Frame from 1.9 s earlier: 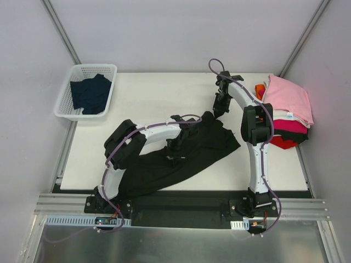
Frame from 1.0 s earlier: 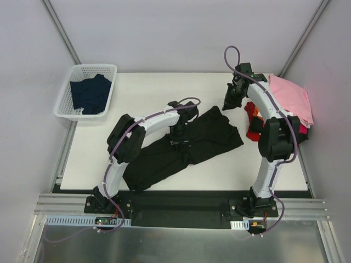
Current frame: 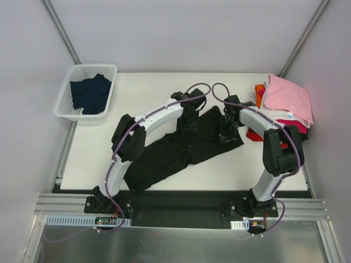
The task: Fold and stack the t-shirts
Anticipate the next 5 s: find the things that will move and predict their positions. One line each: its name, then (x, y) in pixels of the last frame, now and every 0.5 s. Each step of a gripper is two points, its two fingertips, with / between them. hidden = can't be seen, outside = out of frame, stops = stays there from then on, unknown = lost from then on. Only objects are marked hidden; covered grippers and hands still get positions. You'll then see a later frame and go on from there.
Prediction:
black t-shirt: (182, 150) (183, 148) (183, 146) (186, 140) stops
robot's left gripper: (184, 135)/(192, 135) (173, 143)/(182, 144) (175, 143)/(184, 143) (175, 143)/(184, 144) (169, 143)/(180, 144) (147, 131)/(168, 128) (156, 151)/(174, 143) (136, 146)/(158, 141) (139, 152)/(161, 146) (115, 154)/(135, 142) (108, 147)/(127, 134)
robot's right gripper: (220, 143)/(220, 143) (217, 130)/(217, 130) (221, 125)/(221, 125) (221, 111)/(221, 111) (216, 111)/(220, 113) (209, 126)/(223, 132) (216, 153)/(234, 153) (227, 163)/(248, 163) (226, 168)/(246, 172) (230, 168)/(250, 173) (220, 170)/(239, 175)

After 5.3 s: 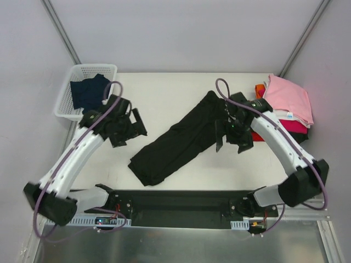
black t-shirt: (186, 139) (186, 139) (186, 139) (186, 139) (186, 139) (186, 139) (182, 137) (178, 138) stops
robot's left gripper: (125, 143)/(145, 134) (121, 135)/(142, 129) (123, 119)/(124, 118) (132, 145)/(133, 145) (153, 154)/(153, 154) (155, 157)/(156, 157) (156, 163)/(157, 163) (167, 171)/(167, 171) (178, 169)/(178, 169) (177, 170)/(177, 170) (170, 167)/(188, 168)
robot's right gripper: (218, 150)/(238, 152) (222, 132)/(243, 129) (217, 125)/(235, 118) (227, 130)/(227, 130) (217, 119)/(217, 119) (213, 121)/(213, 121) (205, 115)/(205, 115) (186, 109)/(186, 109) (181, 106)/(181, 106) (188, 102)/(188, 102) (184, 88)/(191, 99)

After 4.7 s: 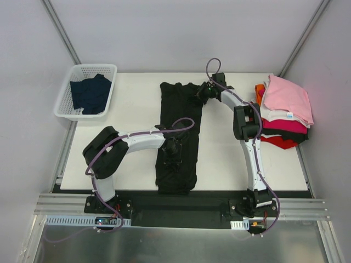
black t-shirt: (179, 137) (179, 137) (180, 139) (180, 139) (180, 139) (180, 138) (181, 133) (184, 130) stops
robot's left gripper: (176, 170)/(177, 170) (170, 161)/(189, 162) (160, 135)/(179, 133) (146, 149)/(165, 147) (169, 150)/(170, 150) (174, 156)/(174, 156) (172, 159)/(172, 159) (172, 160)/(174, 160) (169, 155)/(184, 156) (170, 160)/(176, 161) (178, 157)/(179, 157)
robot's right gripper: (188, 99)/(189, 100) (186, 88)/(192, 99) (191, 109)/(201, 120) (199, 107)/(202, 110) (200, 103)/(200, 103) (199, 106)/(199, 106) (197, 98)/(197, 98) (197, 81)/(201, 93) (206, 81)/(209, 94) (209, 86)/(209, 86) (207, 96)/(207, 96)

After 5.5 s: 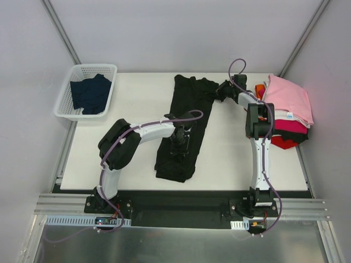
robot's left gripper: (183, 162)/(183, 162) (187, 164)/(187, 164) (189, 166)/(190, 166) (185, 165)/(199, 165) (184, 165)/(202, 165) (184, 163)/(202, 163) (188, 164)/(207, 165) (192, 147)/(212, 149) (141, 145)/(160, 142) (143, 158)/(160, 154) (147, 164)/(163, 160)
robot's right gripper: (207, 94)/(207, 94) (206, 91)/(206, 91) (206, 91)/(206, 91) (206, 90)/(206, 90) (206, 87)/(206, 87) (207, 88)/(207, 88) (206, 90)/(206, 90) (213, 72)/(214, 84) (205, 117)/(213, 128) (208, 155)/(221, 164) (200, 162)/(213, 170)

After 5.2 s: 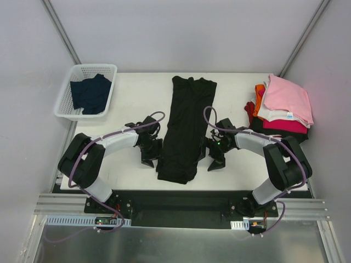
black t-shirt: (186, 128) (186, 128) (187, 127) (188, 125) (190, 121) (192, 116) (192, 112) (192, 111) (193, 110) (194, 110) (194, 108)
robot's left gripper: (154, 166)/(164, 164) (159, 175)/(168, 173) (166, 178)/(166, 178) (171, 175)/(172, 175) (178, 163)/(178, 163) (179, 150)/(180, 150) (180, 132)/(180, 132) (177, 126)/(178, 126) (179, 125)/(180, 125) (181, 124)/(181, 124) (173, 121)/(189, 119)
robot's right gripper: (194, 162)/(208, 169) (182, 168)/(196, 174) (186, 176)/(187, 176) (194, 177)/(194, 177) (197, 164)/(197, 164) (203, 147)/(203, 147) (203, 137)/(203, 137) (203, 126)/(203, 126) (203, 125)/(203, 125) (205, 123)/(205, 123) (205, 118)/(209, 120)

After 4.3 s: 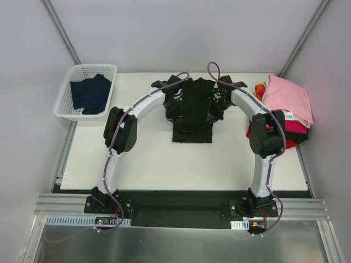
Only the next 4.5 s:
robot's left gripper: (180, 125)/(180, 125) (178, 124)/(184, 123) (174, 120)/(190, 117) (173, 114)/(189, 111) (166, 113)/(183, 109) (188, 113)/(197, 112) (192, 125)/(193, 125) (190, 131)/(190, 131) stops
robot's right gripper: (204, 124)/(204, 124) (205, 121)/(206, 122) (203, 115)/(211, 119) (207, 103)/(214, 108) (208, 108)/(215, 113) (197, 120)/(197, 120) (199, 113)/(199, 113) (198, 112)/(198, 112) (205, 99)/(205, 99) (206, 105)/(206, 105)

